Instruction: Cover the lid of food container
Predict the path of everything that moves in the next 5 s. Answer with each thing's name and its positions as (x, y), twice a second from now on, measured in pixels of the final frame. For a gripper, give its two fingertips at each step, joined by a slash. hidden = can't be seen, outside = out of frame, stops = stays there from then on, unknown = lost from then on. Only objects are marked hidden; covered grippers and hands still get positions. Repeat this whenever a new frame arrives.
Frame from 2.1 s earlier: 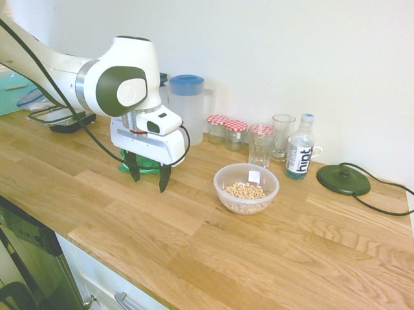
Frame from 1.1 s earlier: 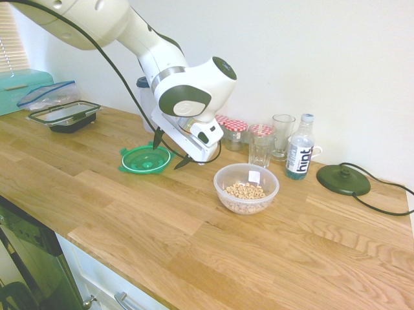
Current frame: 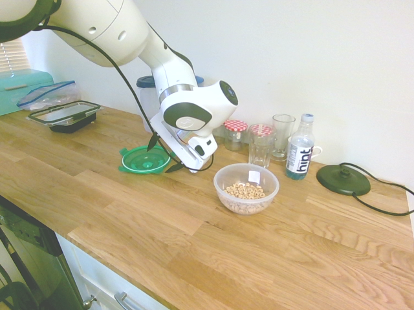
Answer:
green lid with white handle: (146, 160) (141, 157) (136, 157) (134, 158) (132, 156) (130, 148) (137, 131) (168, 111) (212, 102) (233, 114) (244, 133)
gripper: (167, 170)/(151, 151) (157, 164)/(142, 146) (154, 164)/(139, 145) (147, 169)/(138, 157) (145, 166)/(143, 163) (144, 155)/(143, 154) (152, 125)/(150, 125) (181, 94)/(179, 95) (218, 70)/(217, 72) (221, 77)/(221, 78) (241, 98)/(240, 99)

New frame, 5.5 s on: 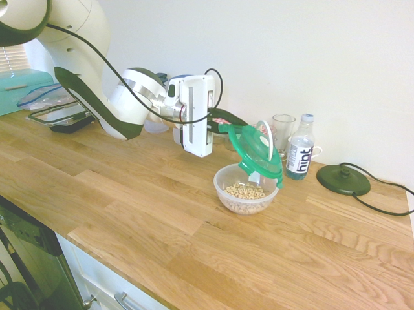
green lid with white handle: (256, 152) (258, 158) (256, 161) (253, 163) (250, 166) (247, 169) (243, 173) (238, 177) (229, 179) (230, 183) (230, 183)
clear plastic bowl of cereal: (246, 189) (246, 189) (246, 189) (244, 189) (243, 189) (242, 190) (240, 191) (239, 192) (231, 192) stops
gripper: (241, 124)/(241, 125) (243, 132)/(243, 134) (243, 136)/(243, 137) (239, 137)/(239, 139) (239, 138)/(239, 139) (234, 143)/(234, 145) (230, 146)/(230, 148) (219, 155)/(218, 164) (206, 147)/(199, 168) (188, 119)/(171, 137) (172, 118)/(152, 120)

